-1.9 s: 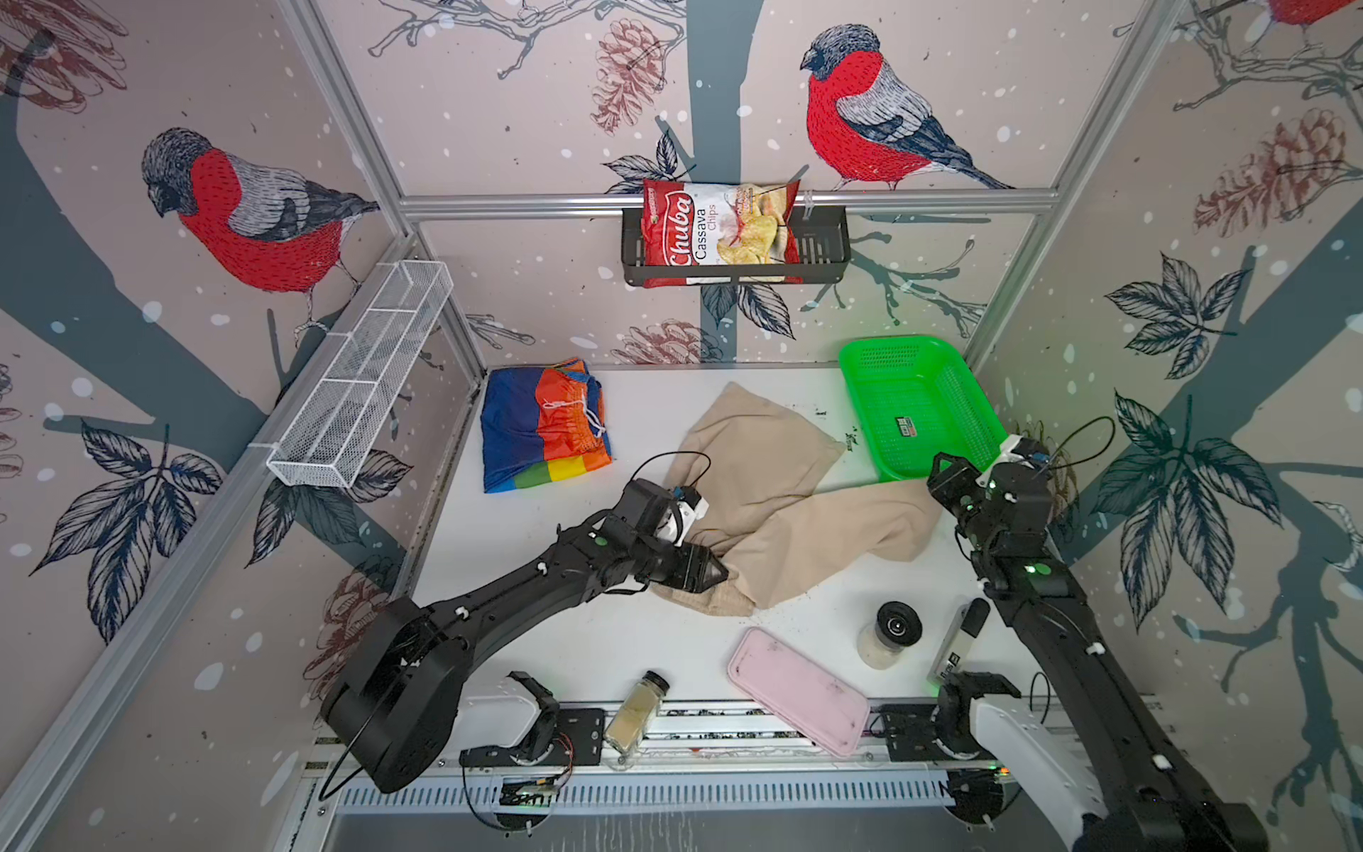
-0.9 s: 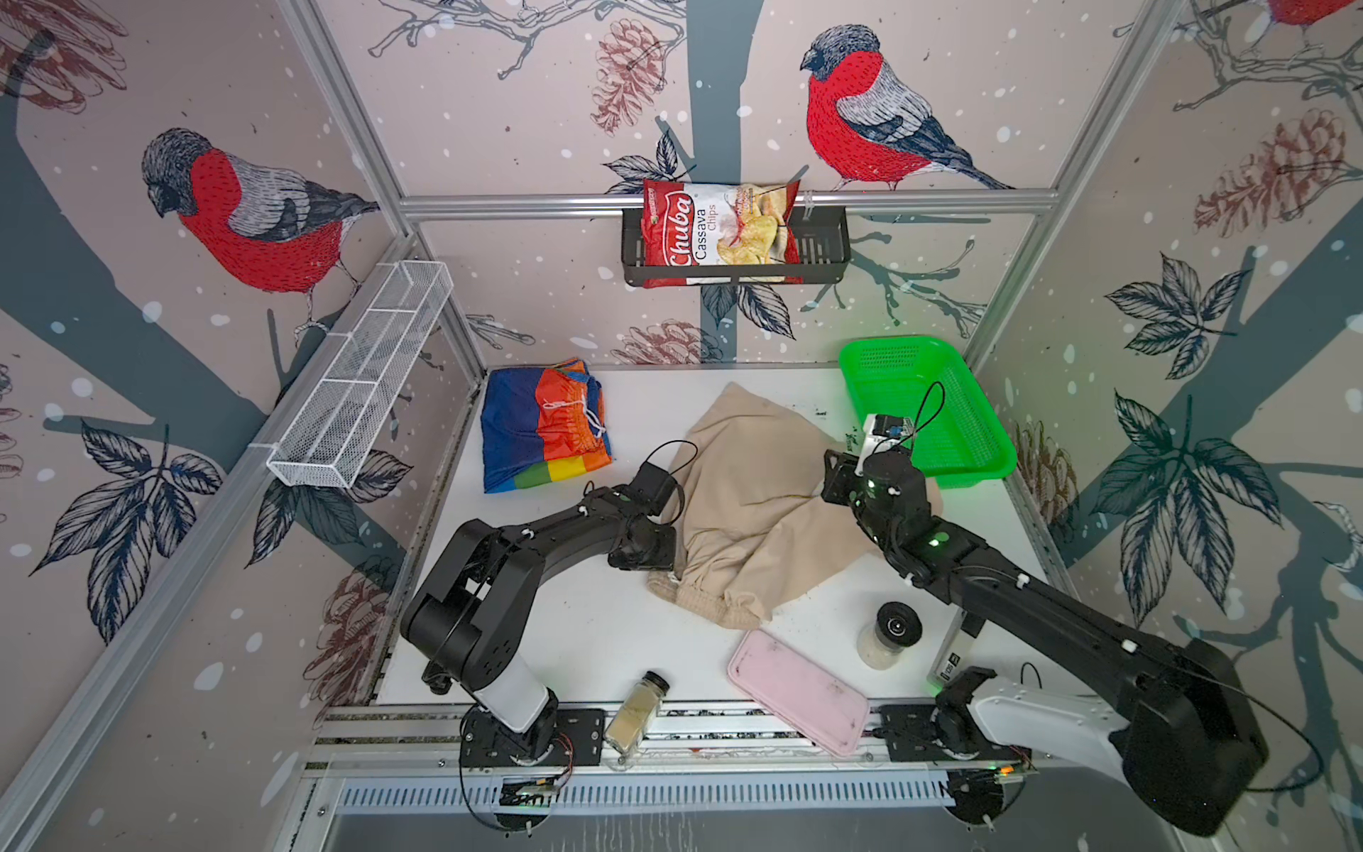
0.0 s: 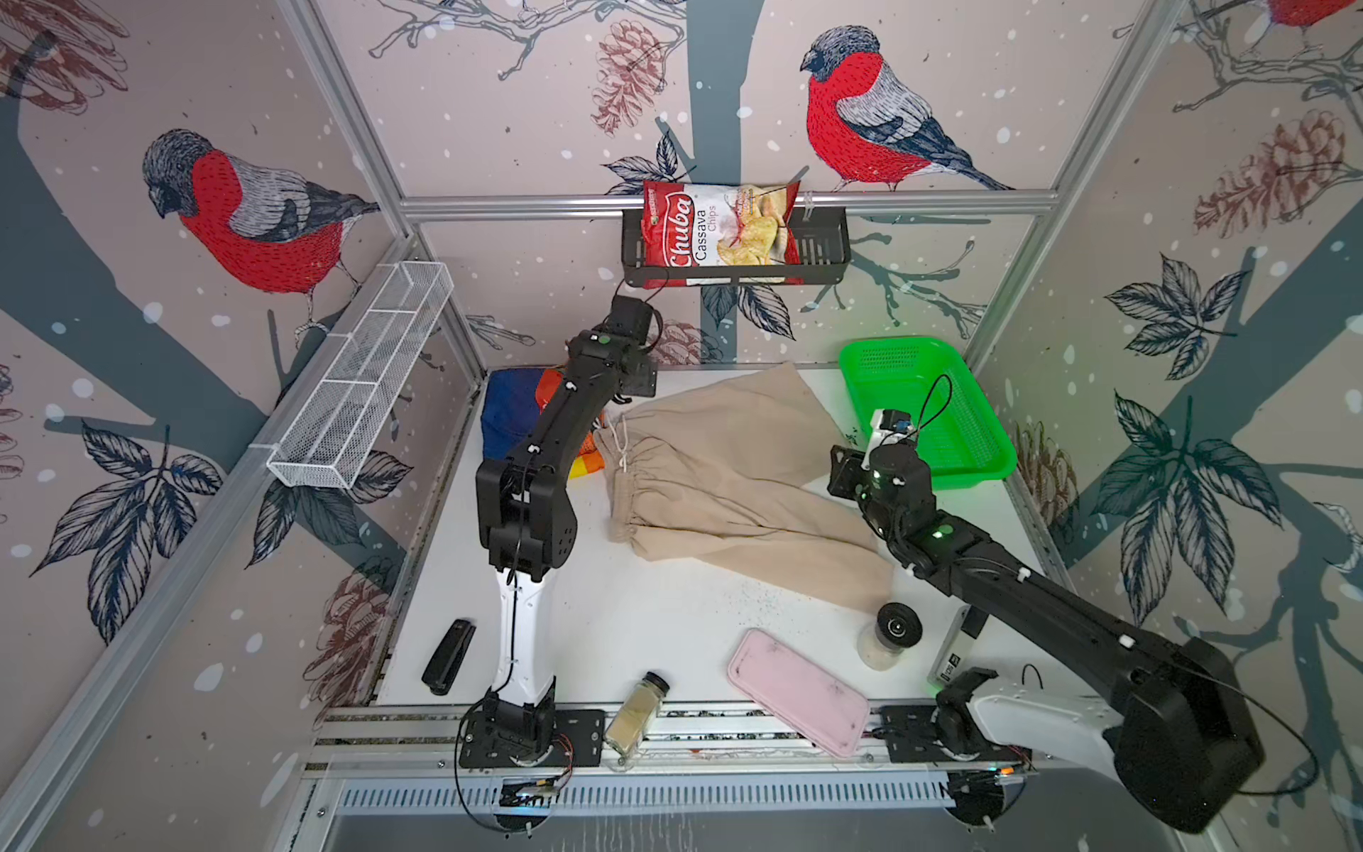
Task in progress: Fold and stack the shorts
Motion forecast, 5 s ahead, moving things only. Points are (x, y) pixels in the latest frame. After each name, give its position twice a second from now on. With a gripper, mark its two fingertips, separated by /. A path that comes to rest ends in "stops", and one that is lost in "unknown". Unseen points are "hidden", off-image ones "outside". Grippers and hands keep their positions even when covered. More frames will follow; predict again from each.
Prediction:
robot's left gripper: (597, 376)/(641, 380) (592, 482)/(644, 487) (613, 546)/(661, 542) (624, 533)/(668, 526) (636, 532)/(637, 532) (603, 537)/(604, 537) (603, 555)/(619, 550) (614, 541)/(645, 532) (625, 540)/(637, 537) (628, 535)/(631, 534) (623, 516)/(626, 516)
robot's right gripper: (834, 447)/(848, 451) (826, 468)/(848, 473) (854, 495)/(887, 510) (867, 525)/(897, 540) (846, 489)/(846, 490) (878, 432)/(880, 432) (856, 467)/(895, 476) (871, 532)/(909, 547) (864, 549)/(888, 559) (882, 532)/(883, 533) (901, 480)/(902, 481)

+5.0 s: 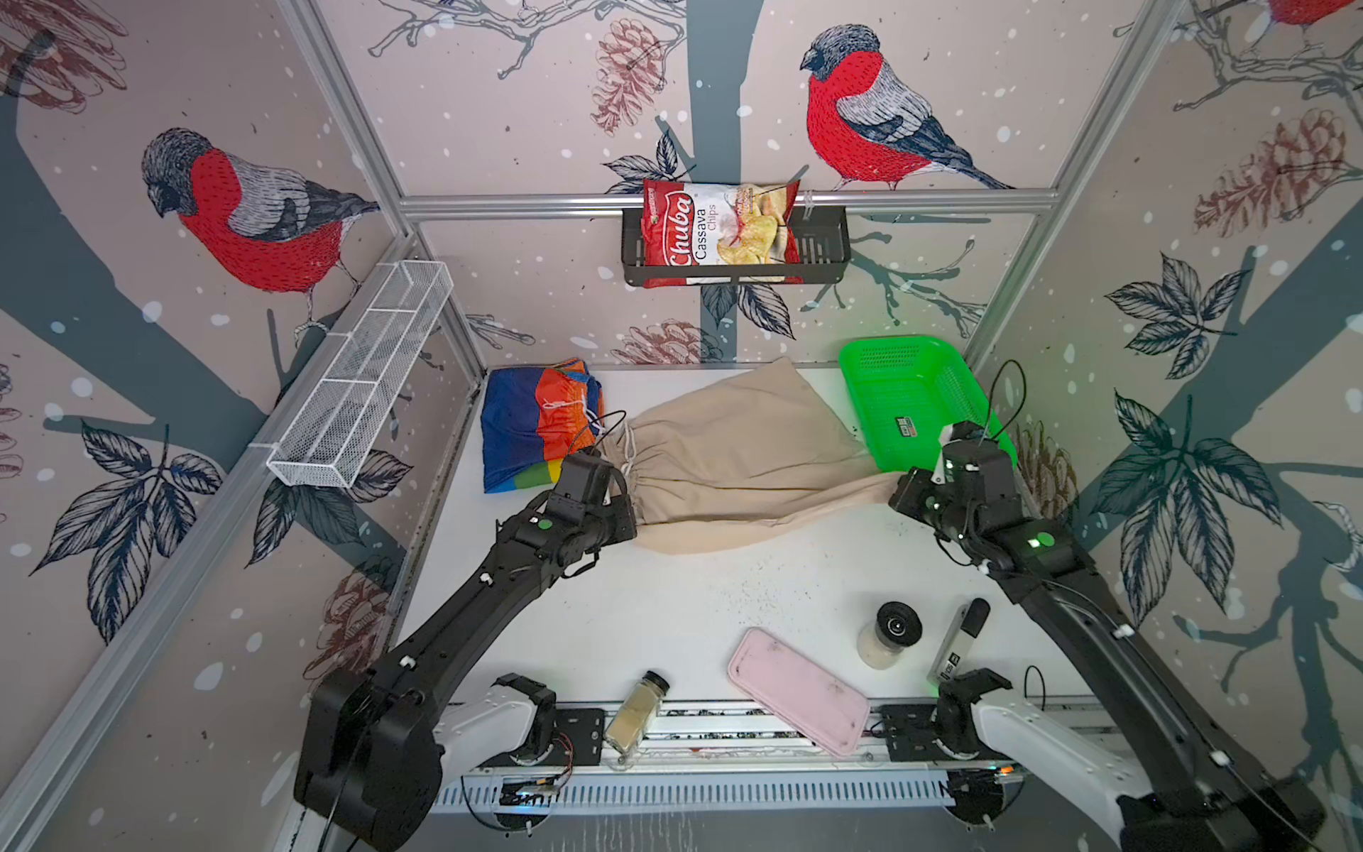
robot's left gripper: (623, 516)/(626, 516) (599, 511)/(603, 510) (607, 478)/(610, 477) (602, 459)/(606, 458) (593, 527)/(596, 526) (594, 512)/(597, 511) (585, 489)/(588, 487) (564, 496)/(593, 481) (563, 469)/(600, 454) (598, 545)/(635, 535) (602, 551)/(617, 547)
robot's right gripper: (901, 480)/(902, 481) (915, 469)/(916, 470) (888, 415)/(889, 416) (895, 405)/(896, 406) (907, 474)/(907, 475) (852, 405)/(853, 405) (806, 382)/(807, 382) (793, 384)/(809, 388) (795, 369)/(819, 374) (806, 464)/(837, 469) (814, 475)/(840, 481)

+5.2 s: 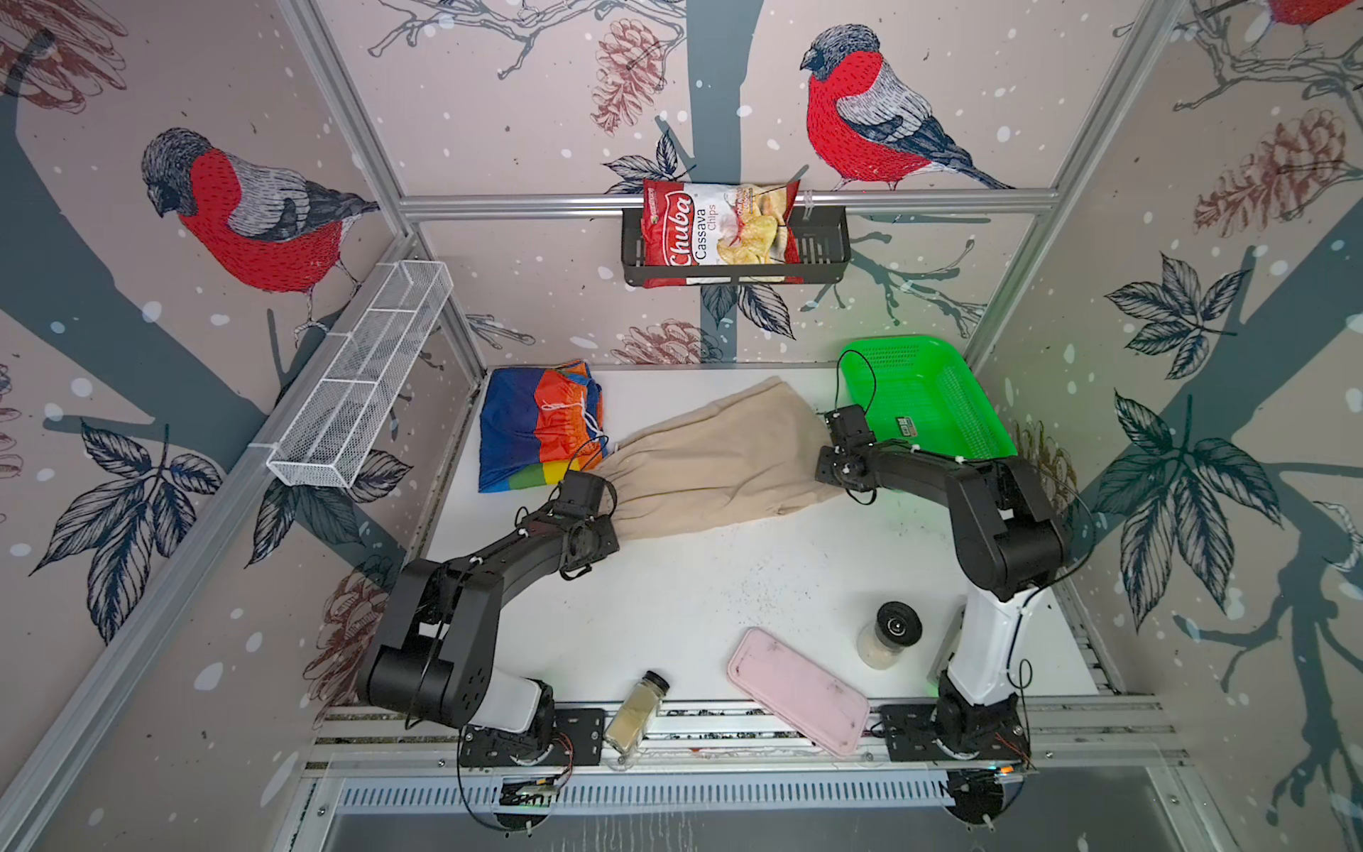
beige shorts: (728, 464) (728, 464) (728, 464) (731, 460) (733, 463) (736, 465) (741, 466) (740, 468) (733, 481) (709, 495) (694, 498)
robot's left gripper: (595, 549)/(597, 548) (596, 527)/(609, 522) (540, 477)/(584, 454) (512, 520)/(548, 487) (524, 527)/(557, 493) (556, 546)/(587, 511) (592, 550)/(618, 514) (599, 540)/(620, 510) (607, 502)/(609, 500) (594, 482)/(597, 480) (585, 451)/(588, 449)
robot's right gripper: (824, 469)/(847, 474) (802, 421)/(836, 425) (655, 482)/(702, 454) (583, 534)/(613, 494) (583, 545)/(596, 527) (607, 537)/(610, 534) (612, 544)/(614, 541) (611, 548)/(614, 545) (594, 565)/(613, 545) (679, 500)/(692, 494) (640, 544)/(642, 543)

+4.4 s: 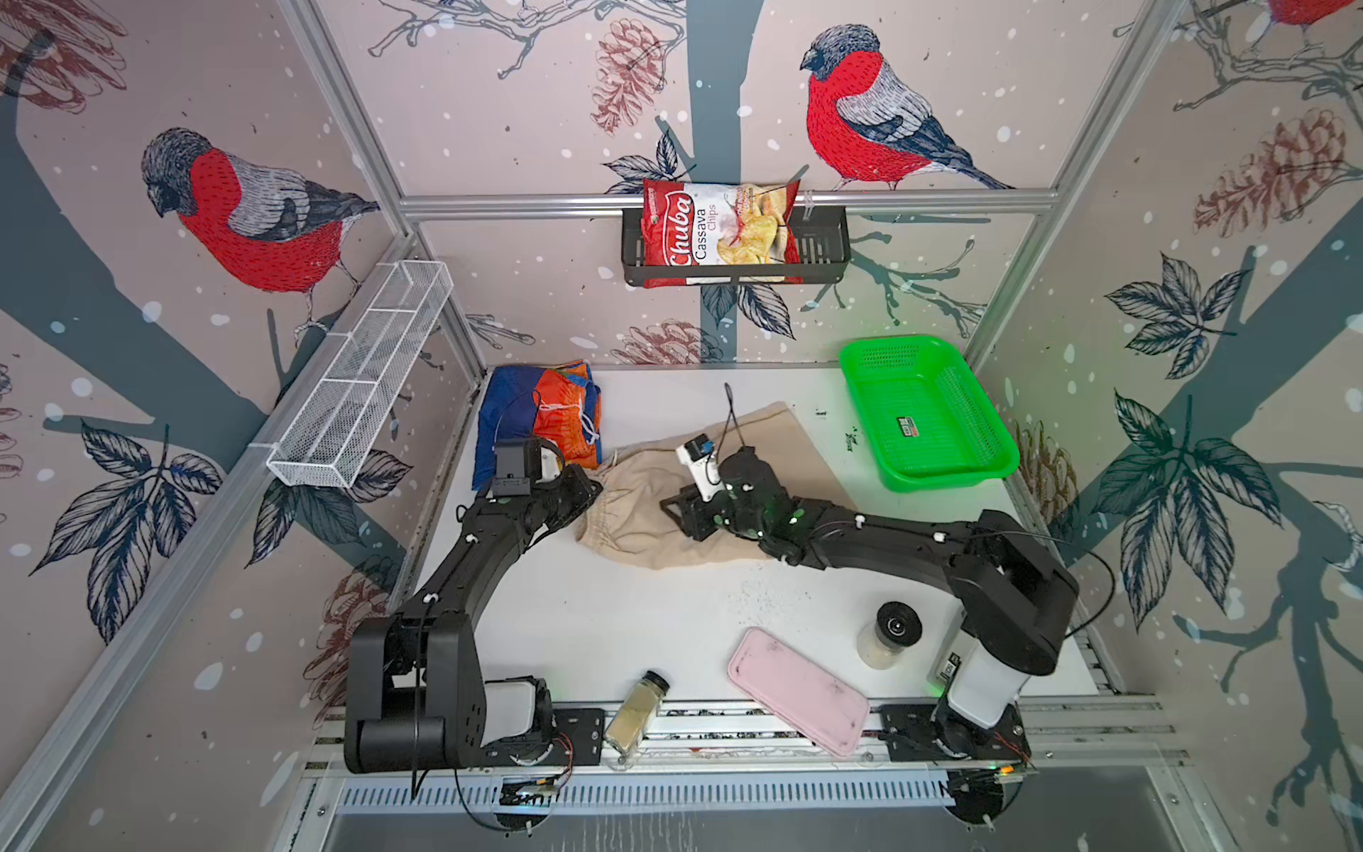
beige shorts: (711, 494) (696, 497) (681, 501) (680, 502) (679, 503) (678, 503) (675, 503) (675, 503) (675, 503) (673, 502) (665, 491)
robot's left gripper: (598, 489)/(600, 487) (585, 453)/(588, 451) (585, 455)/(588, 453) (579, 458)/(582, 456) (571, 465)/(575, 463) (574, 467)/(578, 465) (572, 469)/(576, 467) (571, 469)/(575, 467) (575, 471)/(578, 469) (577, 471)/(580, 469) (561, 441)/(564, 439)
robot's right gripper: (661, 506)/(679, 494) (649, 543)/(651, 542) (677, 497)/(684, 495) (711, 465)/(717, 464) (656, 461)/(659, 461) (645, 446)/(649, 446) (637, 443)/(643, 443) (635, 434)/(640, 433) (624, 453)/(625, 453) (615, 445)/(615, 445) (690, 447)/(690, 447)

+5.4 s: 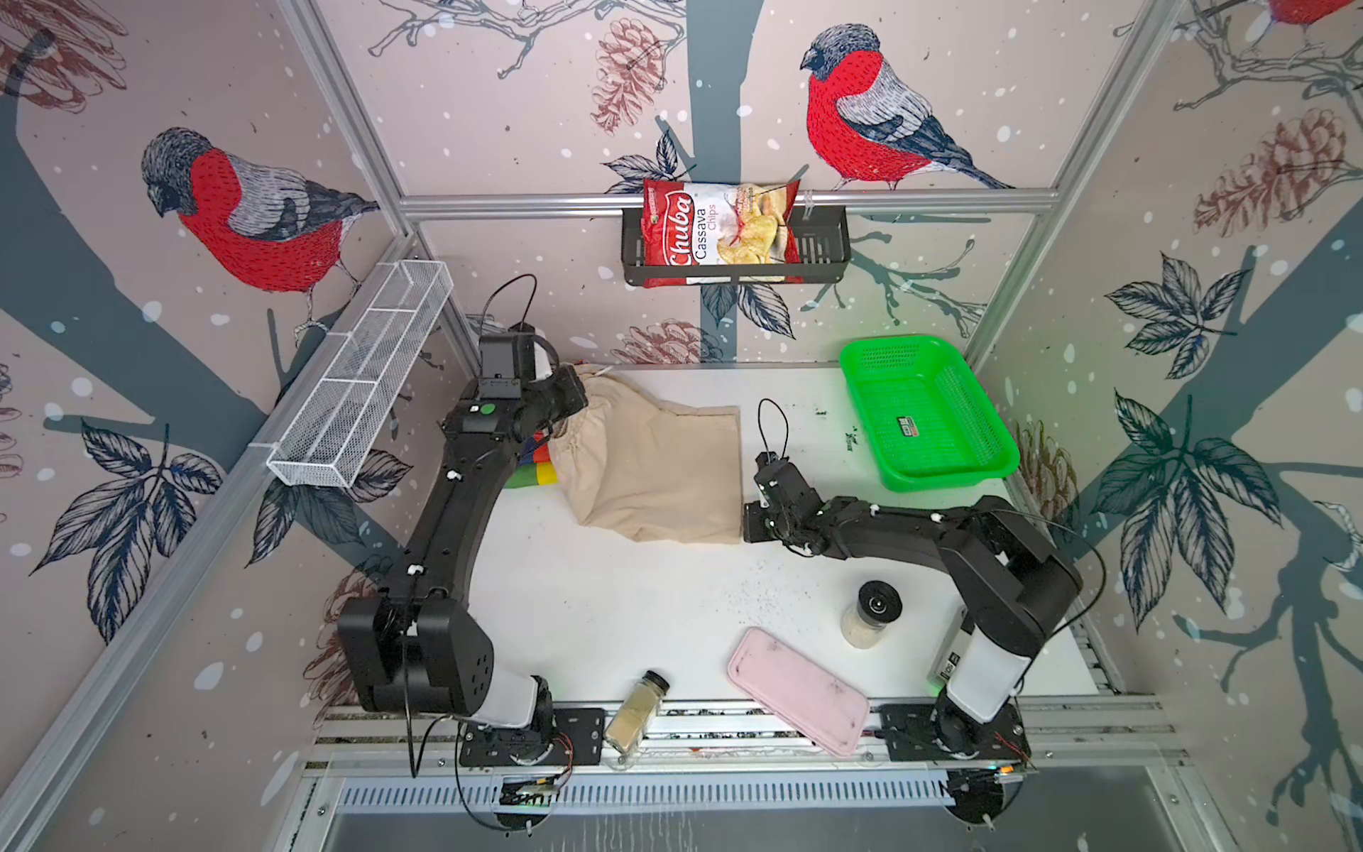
beige shorts: (650, 462) (668, 471) (684, 476) (703, 473) (703, 479) (703, 485) (702, 487) (699, 479) stops
robot's left gripper: (578, 389)/(582, 387) (637, 394)/(640, 393) (691, 407)/(695, 405) (674, 400)/(678, 399) (629, 426)/(633, 424) (614, 453)/(618, 452) (616, 452)/(620, 450) (619, 459)/(622, 457) (621, 461)/(625, 459) (622, 463)/(626, 462) (621, 431)/(625, 430)
robot's right gripper: (747, 518)/(748, 518) (740, 530)/(741, 530) (758, 530)/(758, 530) (731, 491)/(732, 491) (762, 509)/(763, 509) (726, 464)/(727, 464) (679, 460)/(679, 460) (658, 445)/(658, 445) (669, 437)/(669, 437) (651, 436)/(651, 436) (721, 463)/(722, 463)

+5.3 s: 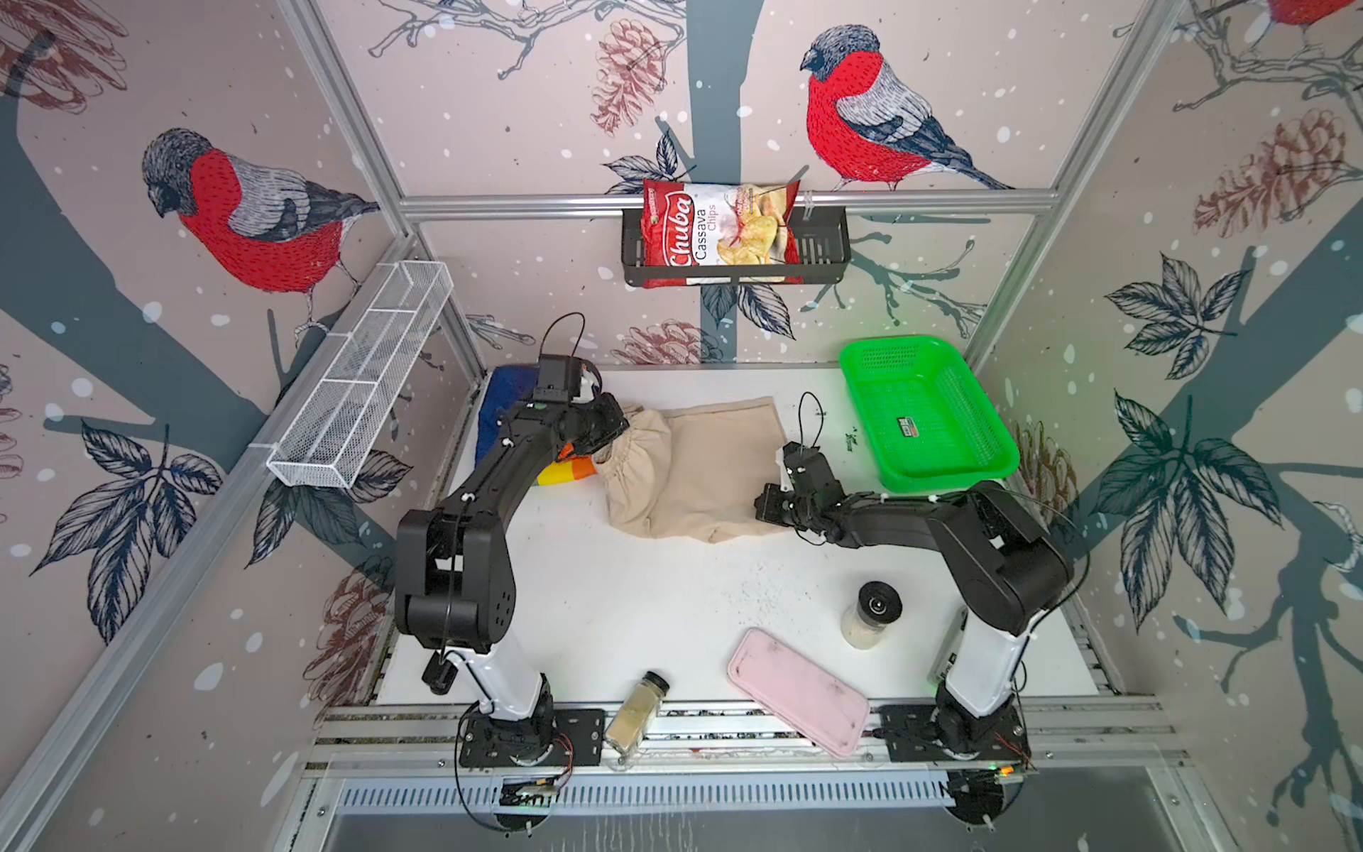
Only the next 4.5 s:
beige shorts: (692, 471) (716, 469) (716, 469) (735, 471) (750, 475) (751, 470) (750, 465) (755, 463) stops
robot's left gripper: (624, 425)/(627, 423) (656, 401)/(659, 399) (712, 415)/(715, 413) (751, 450)/(767, 437) (781, 411)/(806, 392) (699, 466)/(726, 458) (672, 500)/(699, 494) (668, 502)/(698, 495) (669, 500)/(701, 491) (682, 474)/(709, 467)
robot's right gripper: (756, 502)/(757, 502) (801, 517)/(801, 517) (776, 522)/(777, 523) (773, 524)/(774, 524) (822, 515)/(831, 519) (781, 467)/(816, 487) (763, 461)/(766, 464) (785, 426)/(786, 427) (815, 471)/(828, 484) (817, 466)/(826, 471)

